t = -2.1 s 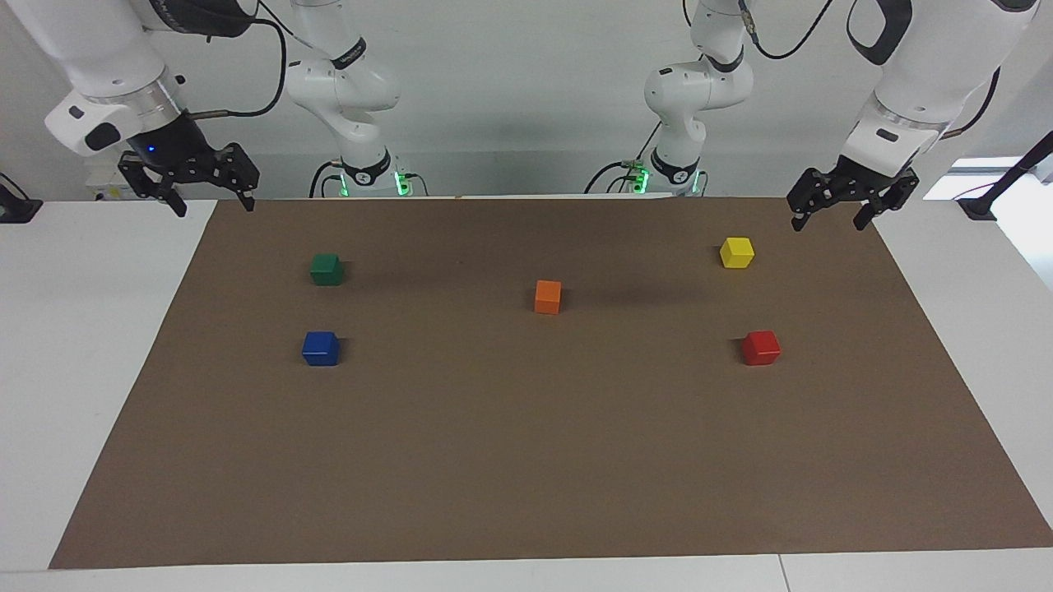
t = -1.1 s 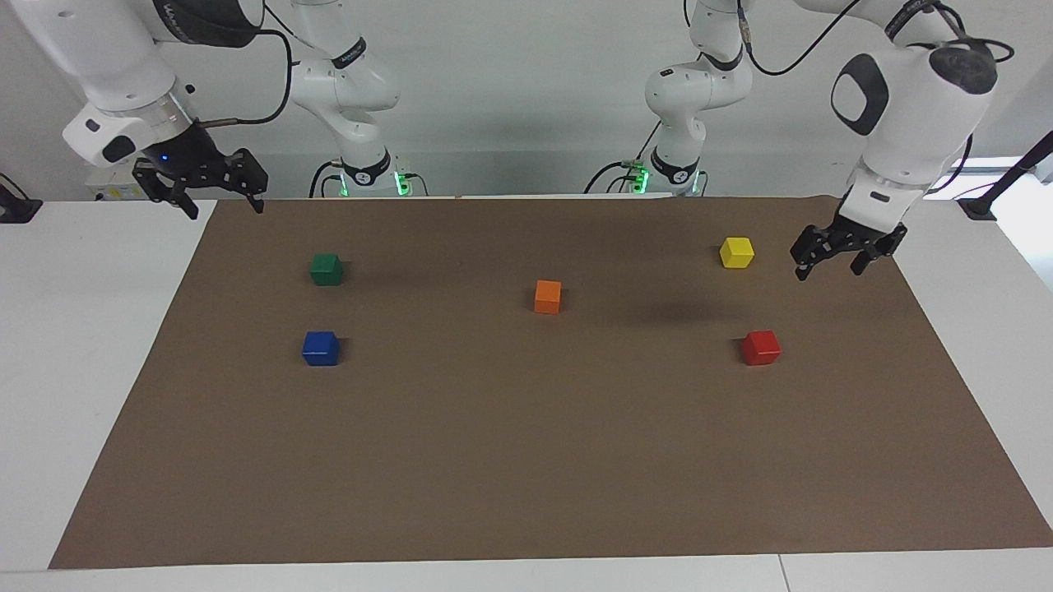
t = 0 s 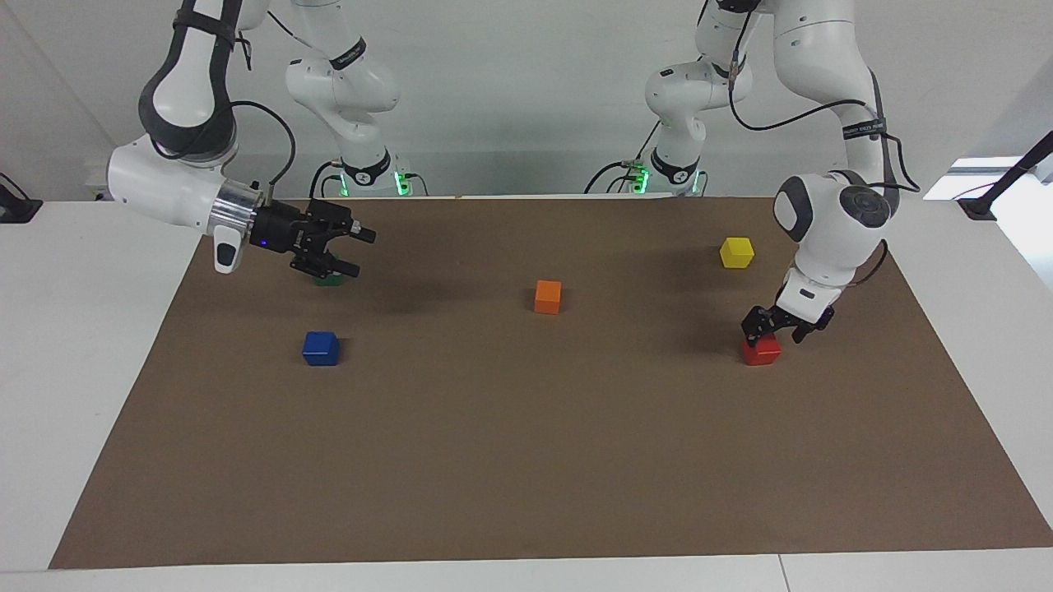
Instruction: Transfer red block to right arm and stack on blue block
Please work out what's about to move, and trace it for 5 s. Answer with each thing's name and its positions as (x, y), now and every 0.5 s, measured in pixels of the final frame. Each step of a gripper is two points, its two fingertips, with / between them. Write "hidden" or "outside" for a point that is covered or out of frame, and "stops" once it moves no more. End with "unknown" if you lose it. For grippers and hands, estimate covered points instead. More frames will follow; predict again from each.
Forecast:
red block: (760, 347) (760, 346) (759, 328) (676, 219) (597, 180) (553, 174) (549, 173) (551, 174) (554, 174) stops
robot's left gripper: (752, 346)/(794, 341) (739, 349)/(773, 343) (742, 319)/(765, 311) (664, 215)/(677, 200) (588, 189)/(586, 166) (548, 190)/(542, 167) (544, 186)/(538, 163) (547, 188)/(541, 165) (550, 188)/(544, 165) (613, 208)/(604, 170) (730, 246)/(737, 218)
robot's right gripper: (372, 267)/(382, 234) (420, 234)/(408, 197) (463, 209)/(427, 179) (498, 191)/(456, 169) (522, 204)/(484, 189) (546, 203)/(510, 190) (560, 198)/(524, 185) (570, 186)/(543, 176) (570, 184)/(548, 175) (575, 183)/(553, 173) (569, 192)/(553, 180)

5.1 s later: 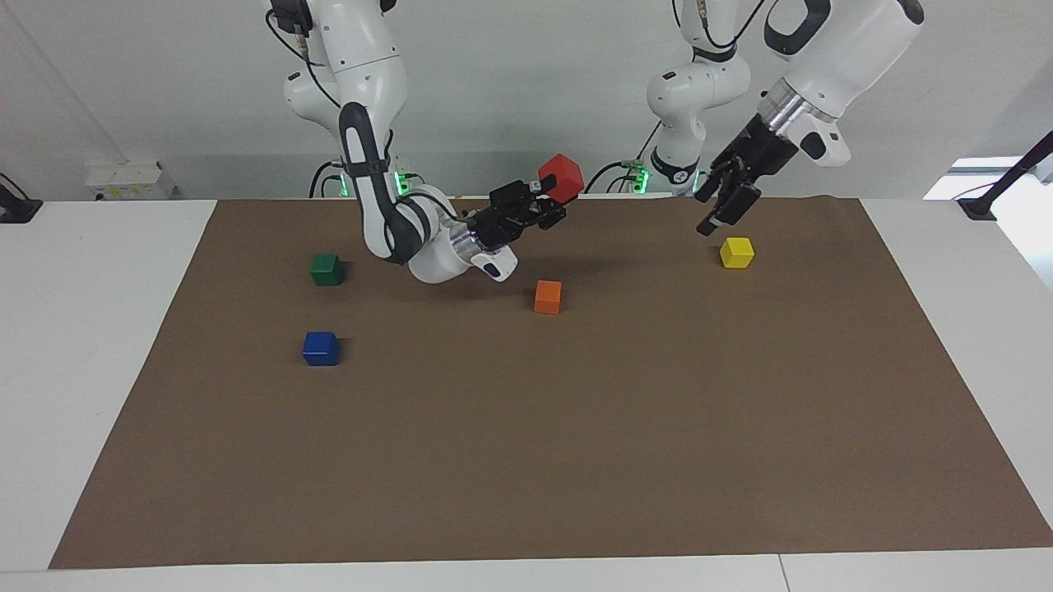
red block: (561, 178) (495, 146) (443, 179) (365, 224) (328, 267) (321, 304) (312, 333) stops
robot's left gripper: (746, 256)/(762, 229) (827, 261)/(878, 246) (805, 233)/(858, 222) (797, 227)/(851, 218) (784, 226)/(839, 218) (774, 217)/(827, 214) (779, 221)/(834, 220) (784, 225)/(840, 224) stops
robot's right gripper: (560, 188)/(546, 176) (505, 160)/(503, 143) (438, 196)/(454, 182) (345, 233)/(374, 229) (315, 282)/(346, 282) (300, 330)/(330, 332) (297, 343)/(326, 345) (294, 344)/(323, 346) (295, 343)/(326, 346) (284, 339)/(332, 343) (247, 294)/(303, 294)

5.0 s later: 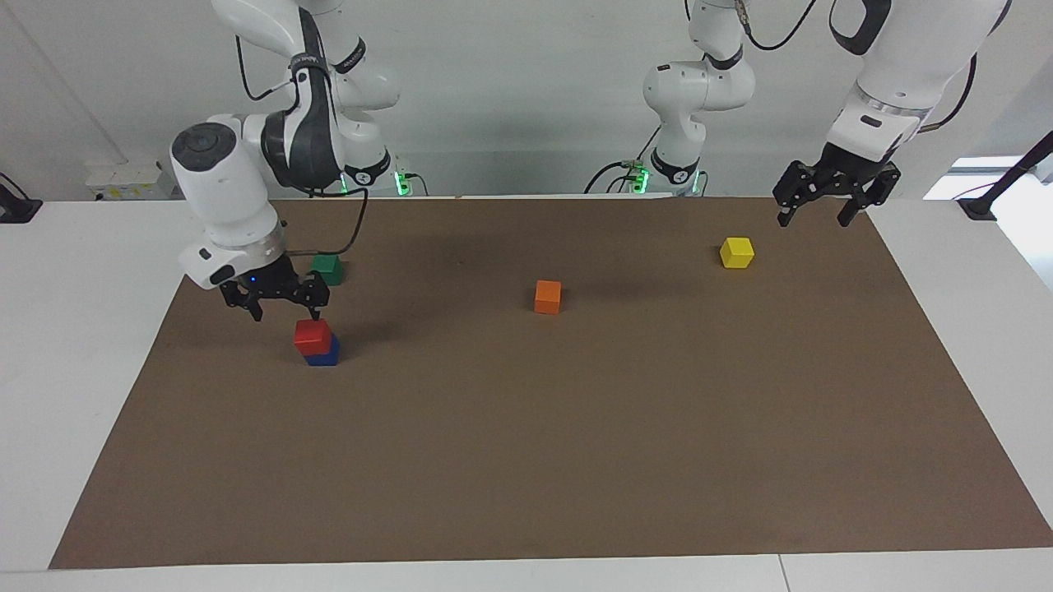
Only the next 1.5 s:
robot's right gripper: (249, 298)/(305, 297) (230, 230)/(289, 227) (199, 228)/(261, 224) (191, 212)/(252, 209)

